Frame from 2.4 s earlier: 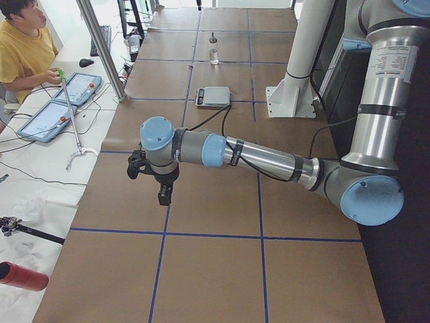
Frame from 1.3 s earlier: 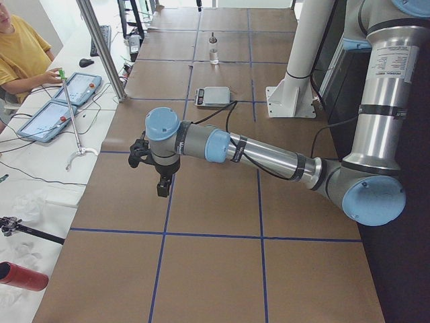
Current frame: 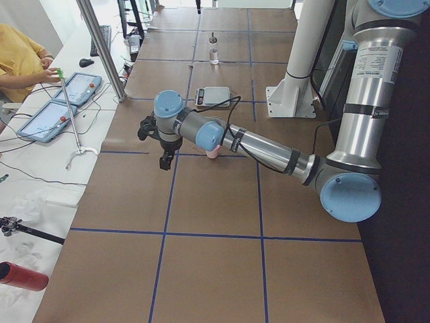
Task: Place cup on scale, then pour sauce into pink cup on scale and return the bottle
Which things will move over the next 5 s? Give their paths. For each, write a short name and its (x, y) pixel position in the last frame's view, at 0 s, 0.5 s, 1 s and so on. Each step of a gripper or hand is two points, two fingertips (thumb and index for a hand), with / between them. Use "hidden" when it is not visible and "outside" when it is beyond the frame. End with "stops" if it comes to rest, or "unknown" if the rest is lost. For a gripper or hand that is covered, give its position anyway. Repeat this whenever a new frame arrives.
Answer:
pink cup: (212, 148) (212, 148) (212, 148) (212, 148) (212, 148) (212, 147) (210, 141) (210, 121) (211, 91) stops
hand in image on the right: (42, 62)/(45, 68) (40, 61)/(43, 68) (38, 61)/(42, 68) (38, 61)/(41, 68) (37, 61)/(40, 67) (37, 60)/(38, 65) (36, 58)/(31, 62) (37, 58)/(34, 62) (38, 58)/(44, 64) stops
robot's left gripper: (170, 168)/(179, 149) (183, 156)/(187, 139) (194, 155)/(197, 139) (202, 156)/(205, 141) (204, 158)/(207, 143) (209, 158)/(212, 145) (212, 154)/(213, 150) (206, 128)/(206, 127) (214, 96)/(214, 95) (220, 91)/(220, 91) (219, 91)/(219, 91)

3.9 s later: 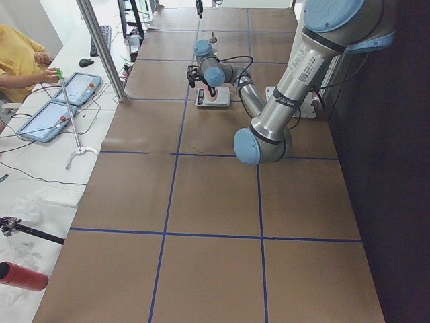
hand in image on the left: (56, 69)/(59, 73) (54, 66)/(57, 70) (51, 64)/(54, 68) (48, 61)/(52, 66) stops
hand in image on the right: (38, 59)/(44, 64) (40, 58)/(45, 63) (41, 58)/(46, 63) (42, 57)/(47, 63) (43, 56)/(48, 62) (44, 55)/(49, 61) (45, 55)/(51, 62) stops
robot's left gripper: (213, 98)/(213, 97) (220, 91)/(220, 91) (219, 91)/(219, 91) (218, 91)/(218, 90) (218, 90)/(218, 88) (213, 78)/(212, 69) (207, 76)/(206, 67) (205, 76)/(203, 67) (203, 83)/(202, 73) (198, 90)/(198, 79) (196, 91)/(196, 79)
robot's right gripper: (203, 20)/(201, 16) (203, 20)/(201, 17) (203, 20)/(201, 17) (204, 20)/(202, 17) (204, 20)/(202, 17) (205, 21)/(204, 19) (211, 24)/(212, 23) (226, 38)/(226, 34) (228, 44)/(228, 39) (227, 50)/(228, 45) (225, 53)/(226, 46)

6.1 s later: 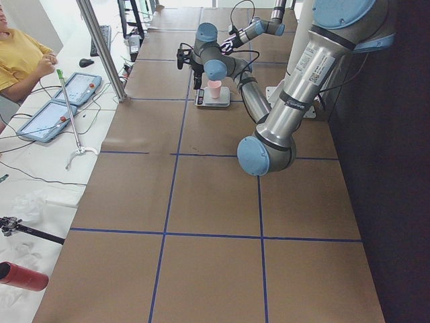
hand in image on the right: (48, 57)/(54, 64) (48, 57)/(54, 64) (46, 56)/(50, 61) (43, 55)/(44, 57) (40, 55)/(39, 53) (40, 55)/(39, 54) (43, 55)/(47, 60) (45, 55)/(50, 62) stops
robot's left gripper: (196, 89)/(196, 76) (196, 89)/(196, 75) (196, 89)/(196, 75) (196, 89)/(197, 75) (196, 89)/(196, 75) (196, 89)/(196, 75) (194, 93)/(194, 79) (193, 101)/(193, 87) (190, 106)/(191, 91) stops
robot's right gripper: (221, 56)/(221, 49) (219, 57)/(219, 50) (214, 56)/(215, 49) (212, 57)/(213, 50) (211, 55)/(211, 50) (208, 56)/(207, 51) (204, 62)/(204, 54) (207, 66)/(205, 56) (208, 67)/(205, 57) (207, 64)/(203, 55) (205, 60)/(201, 52)

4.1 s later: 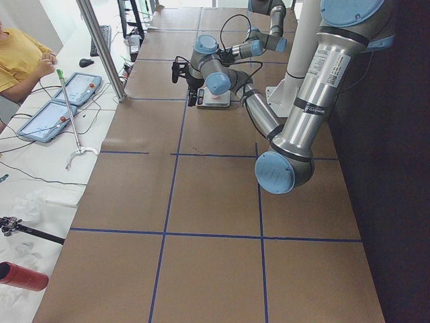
hand in image on the left: (50, 59)/(54, 64) (50, 59)/(54, 64) (50, 59)/(54, 64) (50, 59)/(54, 64) (50, 59)/(54, 64) (50, 59)/(54, 64) (50, 59)/(54, 64) (46, 57)/(50, 61) (29, 45)/(31, 46) (12, 33)/(11, 31) (7, 30)/(5, 27)
robot's right gripper: (208, 67)/(205, 56) (206, 63)/(202, 54) (205, 59)/(201, 52) (204, 56)/(200, 50) (203, 55)/(199, 49) (204, 58)/(201, 50) (208, 66)/(206, 55) (209, 63)/(209, 55) (211, 57)/(213, 51) stops

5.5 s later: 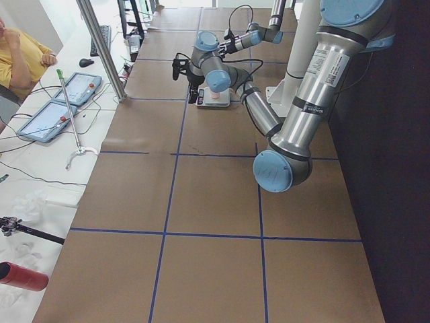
hand in image on the left: (7, 30)/(5, 28) (28, 45)/(30, 46) (49, 59)/(54, 63) stops
robot's left gripper: (191, 103)/(191, 87) (191, 103)/(191, 87) (191, 102)/(191, 87) (191, 102)/(191, 87) (191, 102)/(191, 86) (191, 102)/(191, 86) (191, 102)/(191, 86) (191, 103)/(191, 87) (190, 106)/(191, 90) (189, 110)/(191, 95) (176, 128)/(182, 113)
robot's right gripper: (213, 58)/(214, 52) (213, 58)/(214, 52) (213, 58)/(215, 53) (214, 59)/(216, 51) (215, 58)/(217, 50) (219, 58)/(220, 50) (225, 59)/(226, 51) (231, 51)/(231, 45) (230, 45)/(229, 39) (213, 29)/(212, 24) (195, 14)/(194, 7)

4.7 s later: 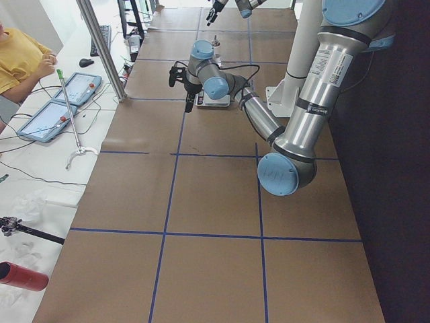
robot's left gripper: (186, 114)/(189, 99) (170, 136)/(178, 121) (153, 184)/(163, 165) (179, 206)/(186, 185) (182, 213)/(188, 191) (169, 212)/(178, 191) (172, 235)/(179, 212) (177, 245)/(183, 221) (177, 237)/(181, 213) (179, 232)/(182, 208) (177, 237)/(181, 212)
robot's right gripper: (207, 25)/(206, 19) (195, 11)/(193, 4) (201, 9)/(199, 4) (205, 10)/(204, 6) (210, 9)/(209, 5) (206, 8)/(205, 3) (205, 11)/(204, 6) stops

